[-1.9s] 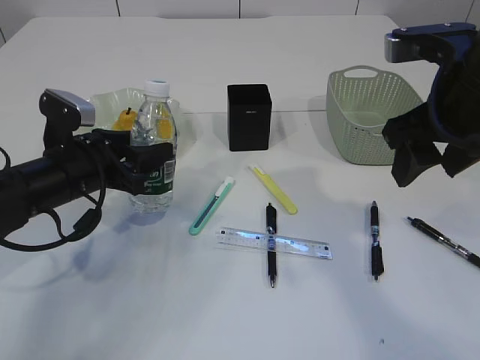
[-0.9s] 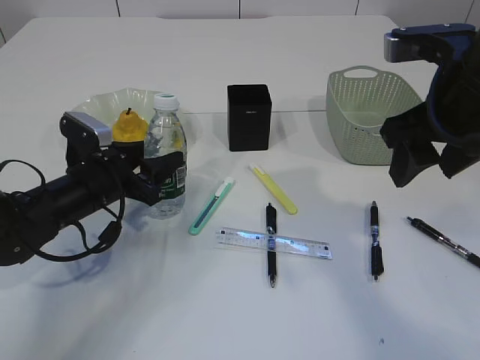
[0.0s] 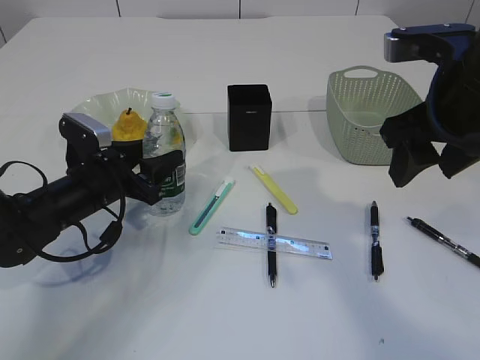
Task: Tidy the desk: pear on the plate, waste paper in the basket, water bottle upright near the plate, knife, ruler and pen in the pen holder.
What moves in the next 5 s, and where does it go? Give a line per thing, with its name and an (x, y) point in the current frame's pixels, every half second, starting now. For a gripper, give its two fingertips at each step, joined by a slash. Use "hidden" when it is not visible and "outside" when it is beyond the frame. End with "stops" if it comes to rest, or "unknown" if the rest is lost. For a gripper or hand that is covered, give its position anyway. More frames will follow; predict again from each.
robot's left gripper: (163, 152)/(180, 162) (163, 152)/(180, 162) (162, 152)/(182, 163) (160, 154)/(182, 166) (157, 157)/(182, 171) (149, 123)/(176, 140) (125, 73)/(158, 90) outside/(33, 72) outside outside outside

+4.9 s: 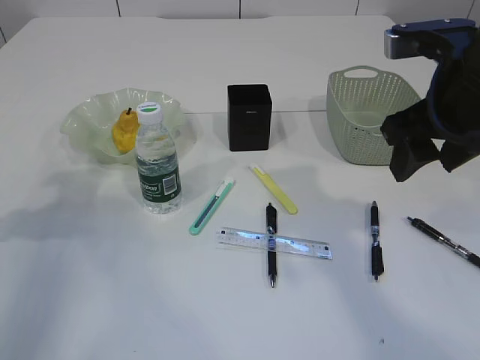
robot's right gripper: (400, 174)/(442, 164) (400, 174)/(442, 165) (394, 182)/(434, 171) (380, 158)/(420, 149) (307, 114)/(341, 109) (249, 135)/(279, 129) (253, 166)/(281, 159) (255, 184)/(281, 177) (256, 187)/(281, 180) (262, 186)/(276, 182) (264, 185)/(273, 183)

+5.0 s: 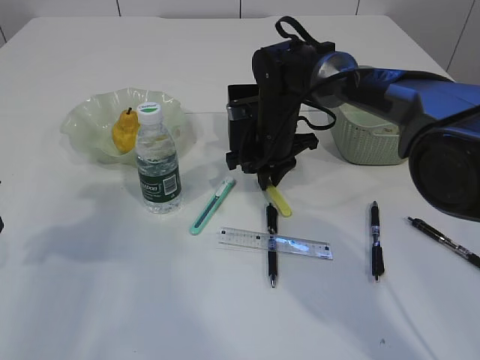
robot's right gripper: (264, 185)/(273, 183) (265, 184)/(271, 182) (266, 182)/(267, 182) (260, 184)/(277, 179) (262, 182)/(280, 176) (264, 177)/(282, 171) (267, 178)/(284, 172) (266, 178)/(283, 173) (266, 179)/(283, 173) (265, 184)/(282, 178) (265, 185)/(281, 179)

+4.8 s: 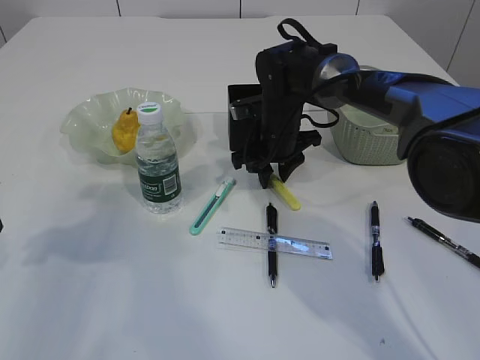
yellow utility knife: (279, 186) (277, 187) (275, 187) (273, 144) (267, 96) (258, 49) (259, 50) (267, 43) (264, 36) (260, 28) (263, 29)
robot's right gripper: (265, 184)/(282, 178) (266, 184)/(277, 181) (268, 184)/(275, 181) (266, 143)/(273, 141) (259, 75)/(267, 73) (249, 29)/(257, 27) (252, 36)/(260, 35) (261, 32)/(268, 31) (270, 15)/(277, 14) (254, 5)/(261, 4) (241, 24)/(248, 22)

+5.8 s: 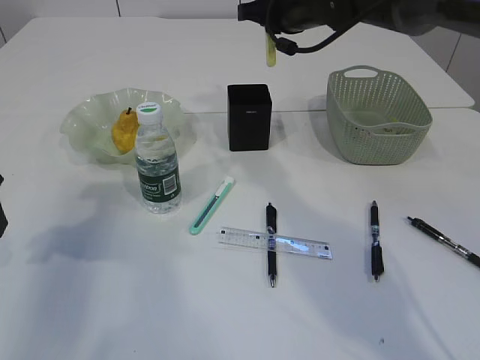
yellow utility knife: (270, 31) (258, 39) (254, 65) (252, 81) (249, 97) (247, 113) stops
robot's right gripper: (265, 20)/(272, 20) (255, 35)/(261, 35) (252, 60)/(258, 60) (249, 59)/(260, 59) (248, 62)/(262, 62) (265, 69)/(280, 69) (265, 98)/(281, 96) (327, 82)/(344, 81) (366, 112)/(384, 109) (377, 120)/(396, 117) (364, 119)/(384, 119)

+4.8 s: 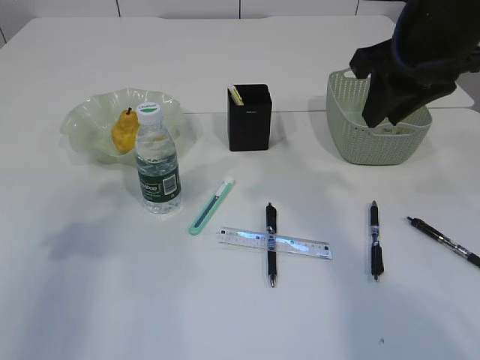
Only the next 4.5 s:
robot's right gripper: (370, 120)/(389, 118) (356, 118)/(377, 121) (276, 118)/(297, 125) (237, 110)/(256, 118) (208, 126)/(224, 134) (210, 159)/(232, 169) (213, 167)/(234, 177) (212, 183)/(233, 193) stops

